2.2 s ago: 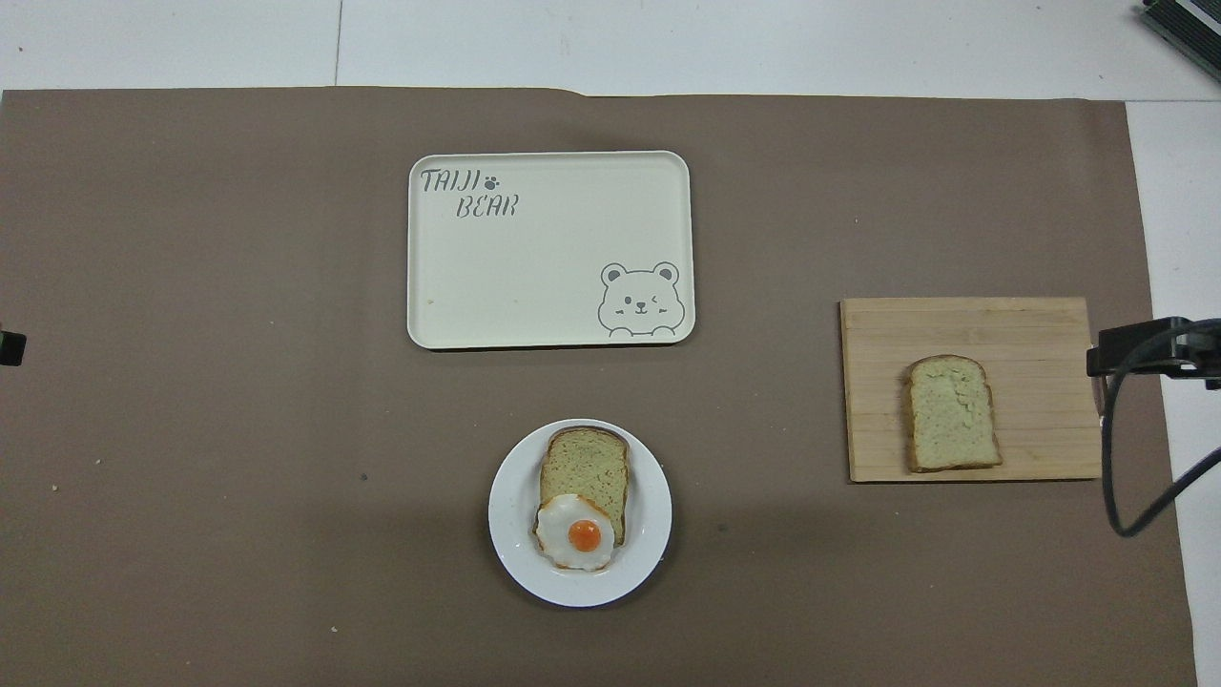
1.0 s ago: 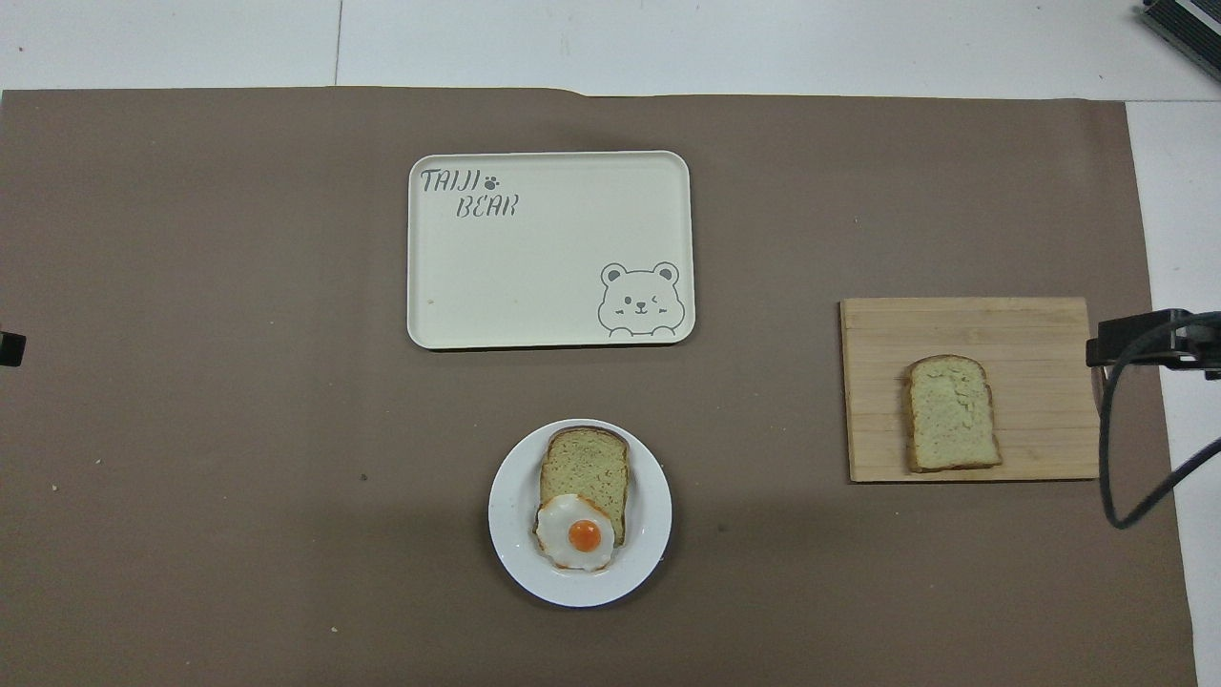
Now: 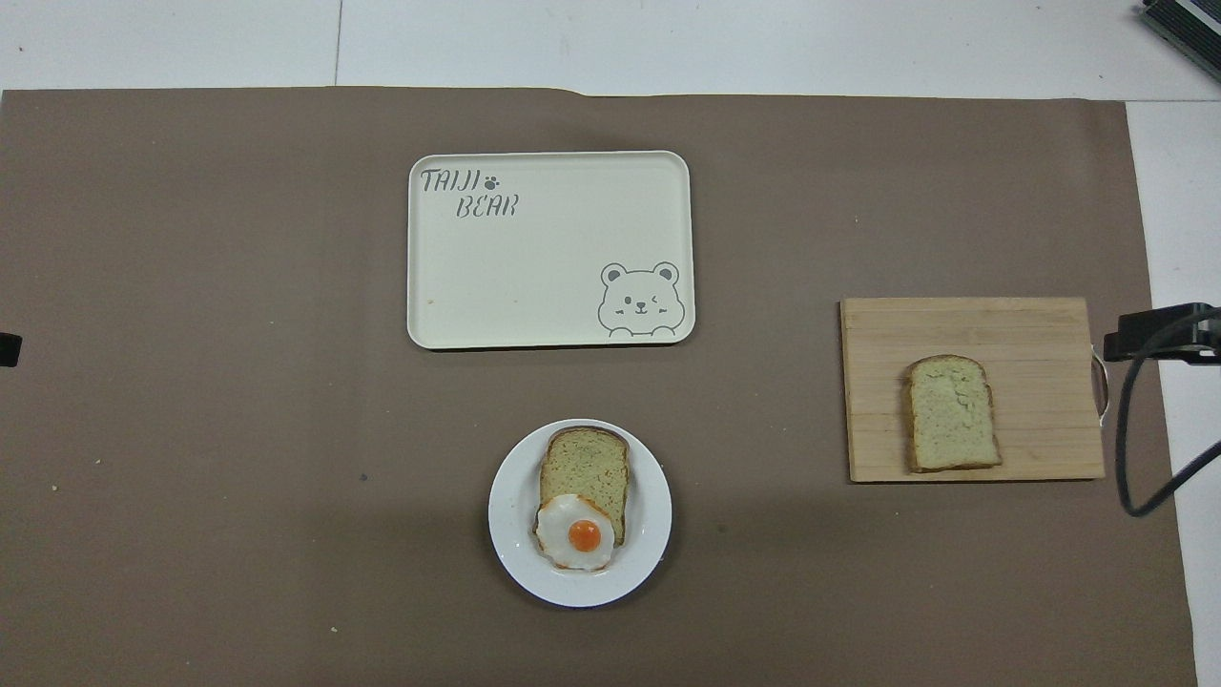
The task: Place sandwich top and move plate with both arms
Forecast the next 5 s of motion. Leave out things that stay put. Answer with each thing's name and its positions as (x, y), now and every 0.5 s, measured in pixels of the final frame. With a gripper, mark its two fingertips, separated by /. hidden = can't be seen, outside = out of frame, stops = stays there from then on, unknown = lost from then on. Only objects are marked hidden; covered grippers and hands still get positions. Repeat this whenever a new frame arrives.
robot's right gripper: outside/(1113, 347) outside/(1116, 343) (1213, 350)/(1106, 334) (1204, 358)/(1098, 343) (1205, 358)/(1099, 343) (1208, 360)/(1101, 348) (1199, 358)/(1093, 347) (1151, 348)/(1059, 345) (1099, 334)/(1020, 340) (1073, 358)/(1003, 366) (1046, 382)/(981, 391)

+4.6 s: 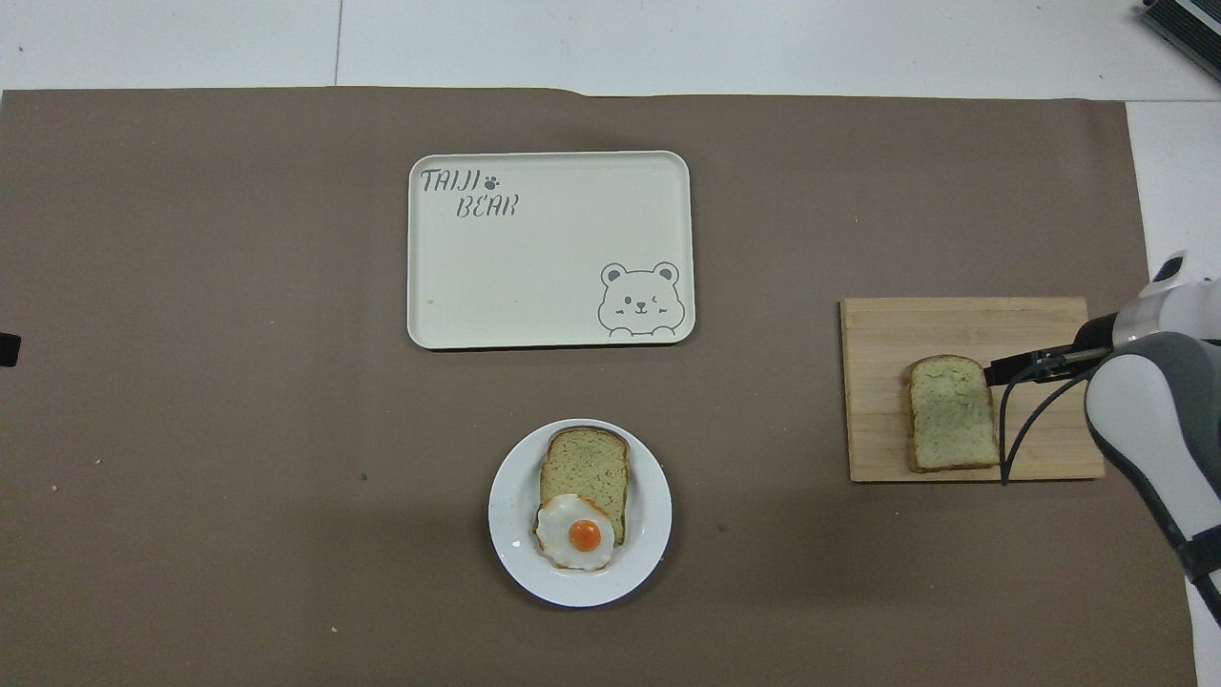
plain bread slice: (952, 414) (952, 414) (952, 414) (953, 413) (953, 412) (952, 409) (960, 396) (990, 381) (970, 376) (844, 370) (726, 393)
robot's right gripper: (1058, 366)/(991, 374) (1040, 386)/(977, 394) (1020, 398)/(960, 406) (995, 404)/(950, 410) (981, 404)/(960, 407) (977, 404)/(970, 405) (990, 385)/(983, 386) (1032, 371)/(1025, 373) (1032, 364)/(1025, 366) (874, 361)/(866, 361) (765, 381)/(758, 381)

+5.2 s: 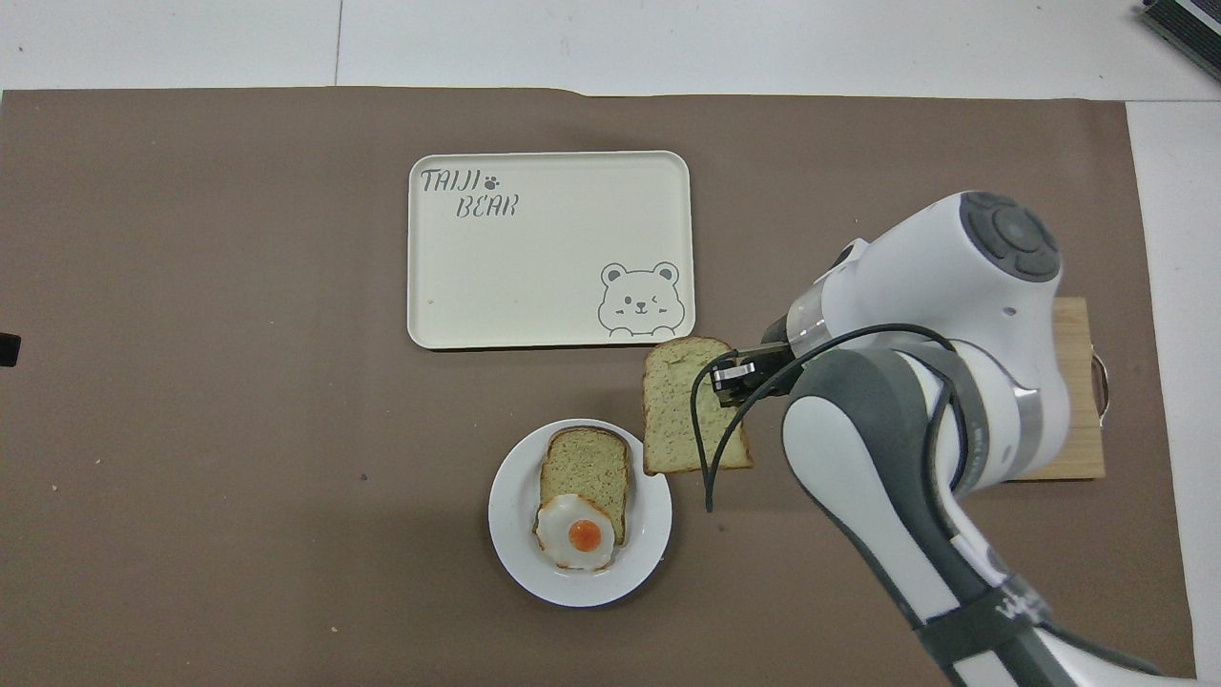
plain bread slice: (693, 406) (620, 449) (590, 483) (574, 504) stops
robot's left gripper: (7, 351)/outside (7, 351)/outside (7, 351)/outside (7, 351)/outside (7, 351)/outside (7, 351)/outside (7, 351)/outside (7, 351)/outside (7, 352)/outside (66, 377)/outside (318, 406)/(253, 402)
robot's right gripper: (731, 397)/(724, 398) (646, 438)/(639, 439) (633, 471)/(626, 473) (612, 490)/(605, 492) (615, 482)/(604, 485) (647, 429)/(587, 442) (738, 371)/(668, 389) (838, 350)/(760, 371) (981, 337)/(894, 343) (1057, 344)/(967, 341) (1173, 375)/(1072, 364)

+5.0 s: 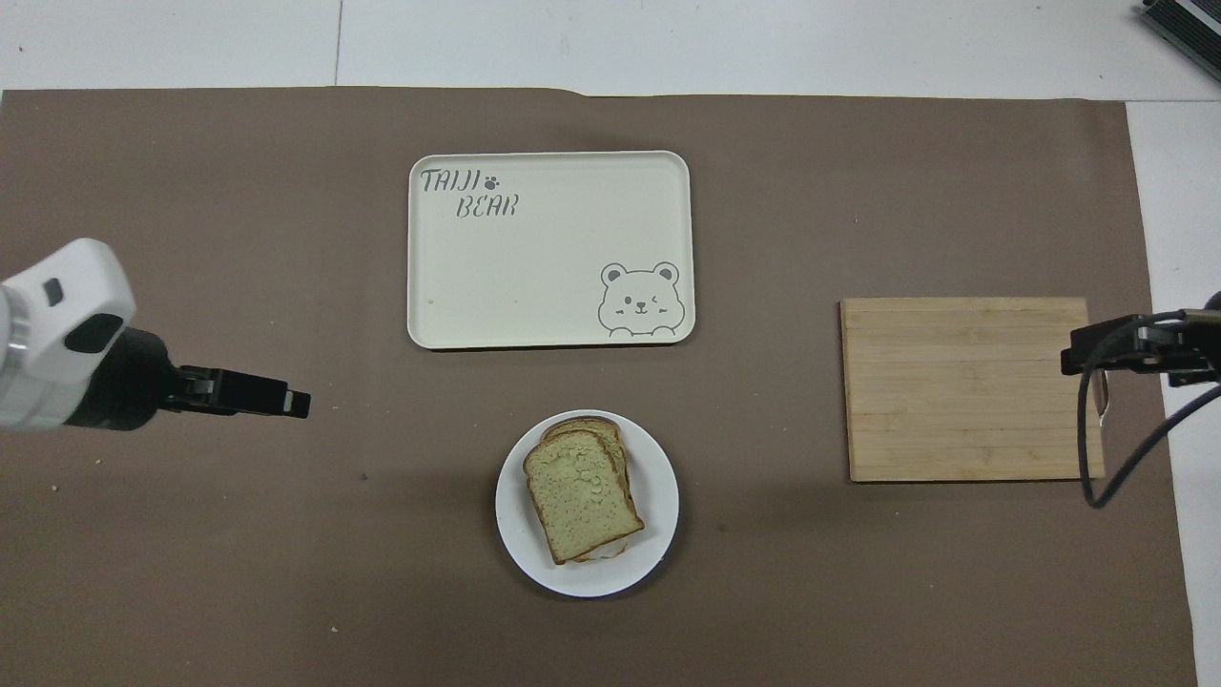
plain bread slice: (580, 496) (580, 496) (580, 496) (580, 496) (583, 496) (590, 492) (575, 461) (534, 387) (520, 291) (529, 223) (536, 223)
round white plate: (586, 504) (586, 504) (586, 504) (586, 504) (588, 504) (595, 500) (580, 468) (544, 395) (526, 298) (535, 230) (538, 229)
dark-crusted bread slice: (586, 477) (586, 477) (586, 477) (586, 477) (588, 477) (593, 473) (576, 441) (542, 364) (524, 271) (531, 205) (536, 206)
fried egg: (588, 523) (588, 523) (588, 523) (588, 523) (590, 523) (598, 519) (584, 488) (550, 415) (530, 319) (539, 253) (543, 252)
robot's left gripper: (297, 404)/(229, 399) (431, 457)/(390, 451) (463, 495)/(435, 486) (499, 494)/(473, 492) (516, 495)/(493, 497) (527, 503)/(525, 503) (514, 481)/(513, 481) (466, 399)/(465, 399) (452, 298)/(450, 298) (465, 233)/(464, 234) (476, 231)/(457, 239)
robot's right gripper: (1167, 372)/(1066, 361) (1216, 393)/(1111, 378) outside/(1133, 370) outside/(1139, 376) outside/(1137, 375) outside/(1144, 378) outside/(1143, 378) outside/(1143, 378) outside/(1153, 378) outside/(1143, 347) outside/(1139, 347)

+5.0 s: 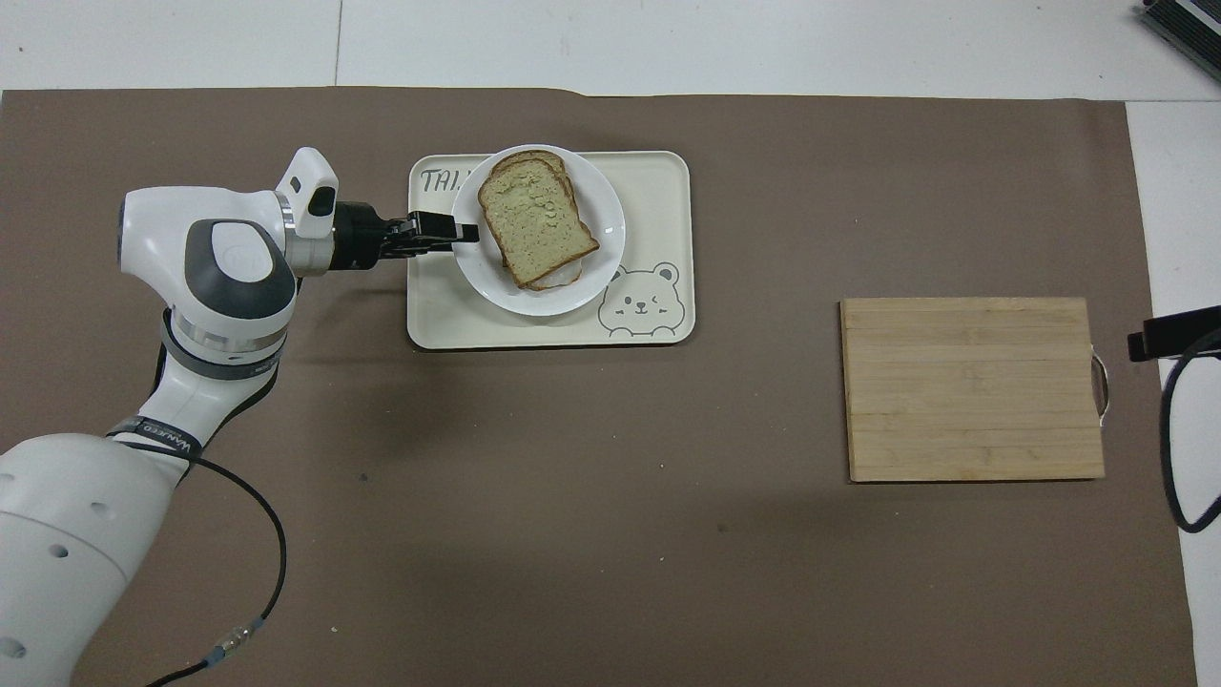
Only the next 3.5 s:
robot's left gripper: (476, 231)/(454, 239) (392, 214)/(345, 215) (212, 227)/(139, 201) (49, 278)/outside outside outside outside outside

